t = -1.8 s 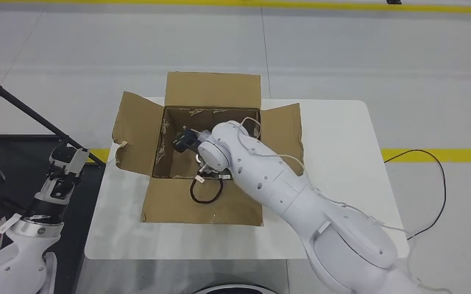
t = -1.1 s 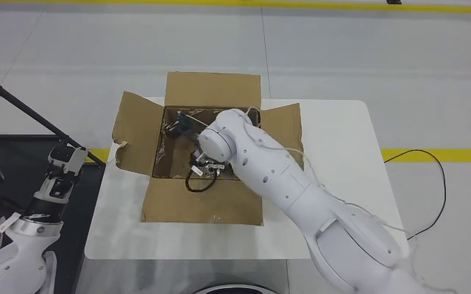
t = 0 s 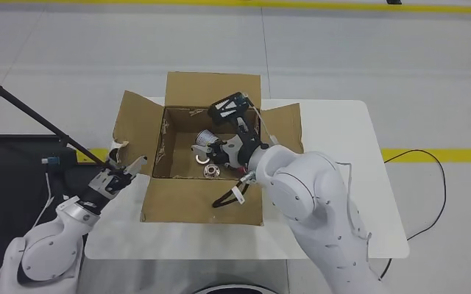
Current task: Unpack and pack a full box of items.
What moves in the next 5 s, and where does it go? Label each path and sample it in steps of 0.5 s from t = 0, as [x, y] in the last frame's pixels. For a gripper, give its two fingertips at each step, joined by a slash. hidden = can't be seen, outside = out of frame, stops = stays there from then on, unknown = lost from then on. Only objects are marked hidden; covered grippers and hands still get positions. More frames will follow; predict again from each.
robot's left gripper: [121, 152]/[146, 159] [141, 152]/[165, 163] [157, 152]/[179, 162] [162, 153]/[185, 162] [161, 154]/[183, 162] [136, 154]/[153, 161] [138, 188]/[146, 206] [160, 210]/[163, 242] [148, 207]/[146, 236] [156, 220]/[152, 251] [160, 220]/[149, 255]
robot's right gripper: [190, 150]/[237, 124] [251, 114]/[292, 106] [304, 110]/[322, 126] [281, 136]/[292, 142] [242, 146]/[253, 141] [215, 156]/[238, 148] [209, 158]/[234, 147] [213, 147]/[239, 135] [228, 145]/[254, 134] [250, 156]/[271, 152] [236, 165]/[256, 158]

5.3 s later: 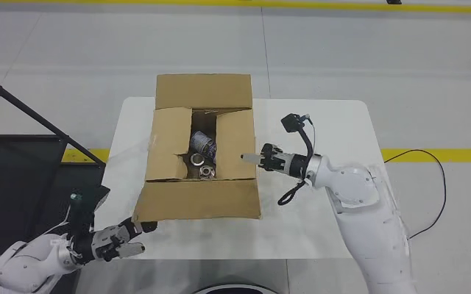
robot's left gripper: [156, 215]/[141, 251] [152, 191]/[119, 219] [160, 159]/[143, 172] [177, 148]/[180, 154] [184, 144]/[191, 144] [183, 141]/[190, 139] [183, 140]/[188, 138] [183, 141]/[193, 140] [185, 140]/[198, 141] [186, 141]/[201, 143] [180, 137]/[193, 139]
robot's right gripper: [241, 156]/[262, 151] [244, 126]/[265, 120] [244, 114]/[263, 110] [242, 90]/[261, 100] [239, 72]/[262, 88] [231, 77]/[251, 93] [236, 71]/[248, 88] [243, 79]/[249, 92] [242, 99]/[249, 112] [237, 113]/[244, 130] [235, 118]/[243, 136]

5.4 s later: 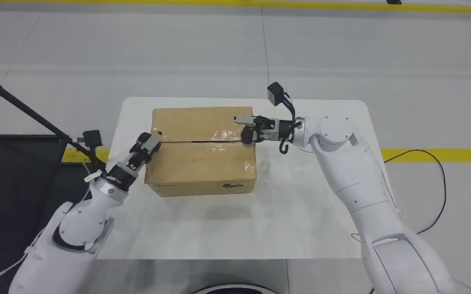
clear tape strip: [133, 154] [133, 154] [133, 154] [134, 153] [136, 151] [127, 144] [119, 138] [116, 130] [133, 124] [154, 122] [170, 124]
robot's left gripper: [152, 137]/[160, 134] [146, 141]/[155, 136] [123, 160]/[106, 148] [140, 167]/[125, 145] [137, 157]/[119, 133] [113, 145]/[90, 125] [94, 129]/[64, 112] [94, 115]/[64, 97] [121, 104]/[104, 89] [159, 99]/[153, 86] [183, 101]/[185, 87]
robot's right gripper: [235, 117]/[243, 135] [235, 117]/[243, 135] [235, 117]/[243, 135] [235, 117]/[243, 135] [235, 117]/[243, 135] [235, 117]/[243, 135] [233, 118]/[243, 135] [238, 118]/[247, 135] [246, 119]/[253, 135] [268, 113]/[268, 128] [274, 117]/[273, 133]

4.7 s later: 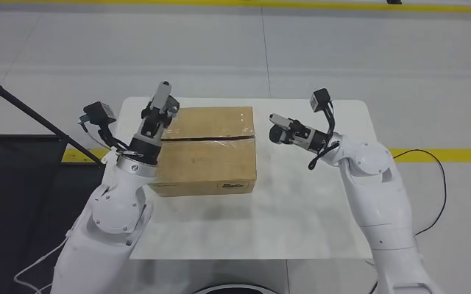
clear tape strip: [161, 122] [175, 125] [186, 127] [193, 129] [197, 133] [202, 137] stops
robot's left gripper: [167, 98]/[165, 85] [194, 102]/[199, 90] [212, 107]/[221, 94] [228, 110]/[243, 96] [244, 114]/[263, 101] [200, 91]/[204, 77] [156, 111]/[145, 96] [162, 115]/[153, 100] [180, 121]/[176, 105] [188, 125]/[186, 106] [188, 132]/[190, 112]
robot's right gripper: [271, 115]/[271, 131] [277, 118]/[275, 134] [280, 118]/[277, 134] [286, 118]/[282, 134] [301, 124]/[293, 139] [276, 134]/[278, 144] [255, 134]/[261, 141] [254, 135]/[254, 135] [255, 132]/[255, 132] [258, 134]/[258, 134] [258, 136]/[259, 136]

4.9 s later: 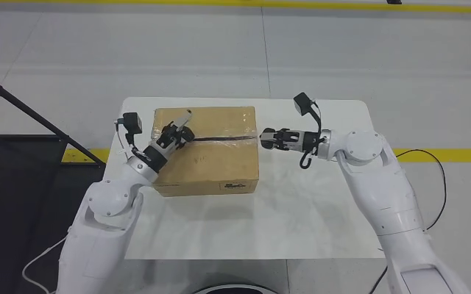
robot's left gripper: [187, 131]/[188, 111] [190, 133]/[193, 112] [191, 134]/[194, 113] [186, 130]/[182, 110] [150, 135]/[142, 114] [143, 140]/[129, 120] [136, 146]/[119, 127] [133, 154]/[114, 135] [135, 155]/[119, 135] [142, 154]/[127, 134] [143, 151]/[129, 131]
robot's right gripper: [259, 135]/[259, 136] [256, 133]/[262, 140] [263, 116]/[270, 124] [237, 131]/[238, 131] [233, 132]/[233, 132] [215, 134]/[215, 134] [193, 135]/[194, 136] [174, 133]/[174, 133] [164, 144]/[164, 144] [164, 149]/[165, 149] [177, 146]/[177, 146]

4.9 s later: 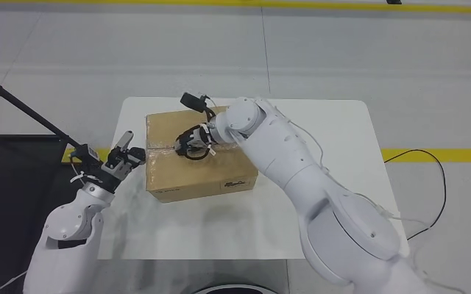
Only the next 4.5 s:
cardboard box: [200, 153] [202, 153] [204, 153] [206, 153] [208, 153] [208, 153] [209, 152] [211, 152] stops
clear tape strip: [199, 144] [201, 144] [203, 143] [205, 143] [207, 143] [207, 142] [208, 142] [211, 141] [214, 141] [215, 140]
robot's left gripper: [143, 152]/[128, 132] [145, 150]/[132, 130] [147, 150]/[134, 130] [149, 150]/[137, 130] [150, 151]/[138, 132] [150, 152]/[138, 132] [153, 151]/[141, 131] [155, 144]/[146, 124] [157, 141]/[149, 121] [156, 141]/[147, 121]
robot's right gripper: [174, 147]/[175, 147] [184, 145]/[184, 145] [189, 141]/[190, 141] [201, 141]/[201, 141] [229, 135]/[229, 135] [249, 128]/[250, 128] [259, 131]/[259, 131] [254, 137]/[254, 138] [267, 134]/[267, 134] [257, 128]/[257, 128]

